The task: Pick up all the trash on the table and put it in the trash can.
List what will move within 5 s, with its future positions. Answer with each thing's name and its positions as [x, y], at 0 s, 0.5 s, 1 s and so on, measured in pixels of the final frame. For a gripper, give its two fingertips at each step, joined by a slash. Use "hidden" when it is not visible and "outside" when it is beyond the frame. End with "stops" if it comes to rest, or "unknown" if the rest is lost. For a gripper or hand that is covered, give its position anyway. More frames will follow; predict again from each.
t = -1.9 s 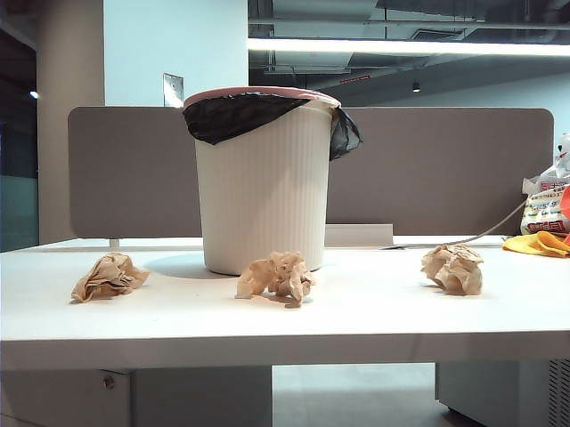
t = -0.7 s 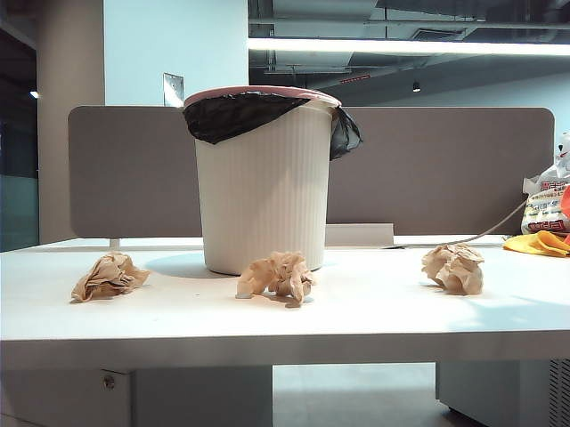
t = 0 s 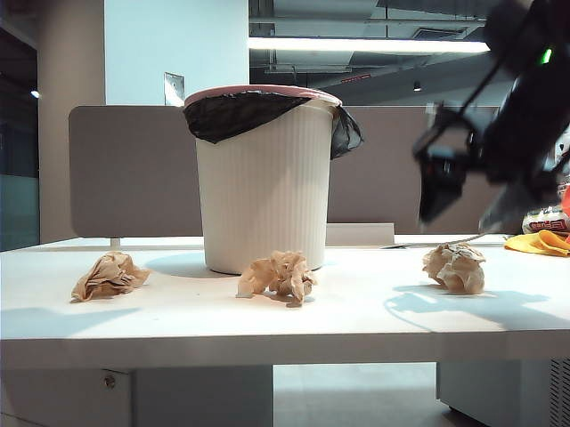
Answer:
crumpled tan paper ball: [453, 269] [452, 266] [426, 207] hidden [280, 3] [270, 52] hidden hidden hidden hidden hidden
robot's left gripper: outside [203, 9]/[203, 9] [194, 25]/[194, 25] outside outside outside outside outside outside outside outside
robot's right gripper: [422, 223]/[485, 226] [412, 246]/[472, 247] [441, 251]/[445, 251] outside outside [268, 53]/[284, 58] [256, 46]/[303, 59] outside outside outside [289, 177]/[348, 187]

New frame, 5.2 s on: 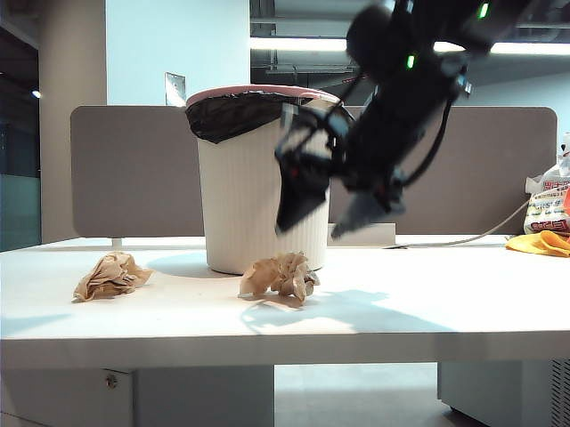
crumpled tan paper napkin: [277, 277] [277, 276] [291, 263] hidden hidden [252, 63] hidden hidden hidden hidden hidden
robot's right gripper: [275, 233]/[333, 236] [261, 280]/[319, 277] [297, 255]/[301, 254] outside [265, 14]/[269, 15] [242, 53]/[282, 59] outside/[270, 4] outside outside outside [146, 18]/[214, 46]

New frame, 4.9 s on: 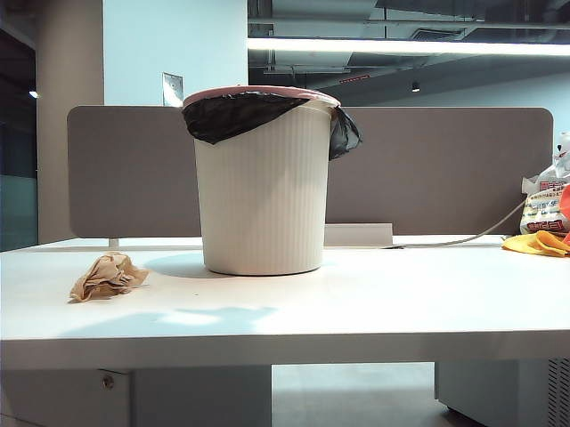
crumpled tan paper napkin: [110, 278] [110, 278] [110, 278] [107, 278] [116, 263] hidden [301, 15] [274, 61] [271, 75] stops
robot's right gripper: outside [106, 138]/[169, 146] [93, 223]/[155, 223] [92, 272]/[132, 268] [114, 251]/[117, 251] outside outside [280, 62]/[283, 63] [260, 41]/[303, 54] outside outside

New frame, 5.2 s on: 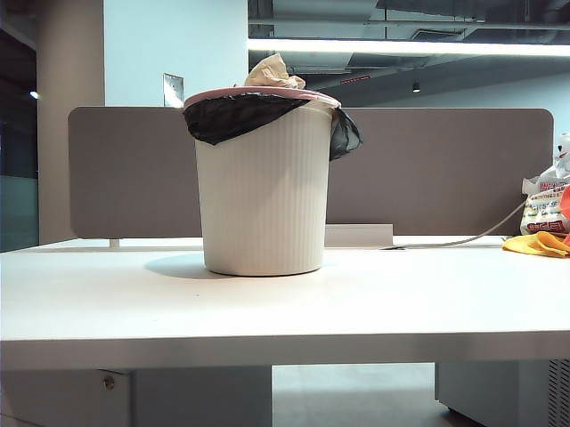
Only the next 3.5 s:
robot's left gripper: outside outside [31, 47]/[31, 47] [33, 175]/[33, 175] [30, 218]/[30, 218] [29, 222]/[29, 222] outside outside
robot's right gripper: outside outside outside [568, 176]/outside outside outside outside outside

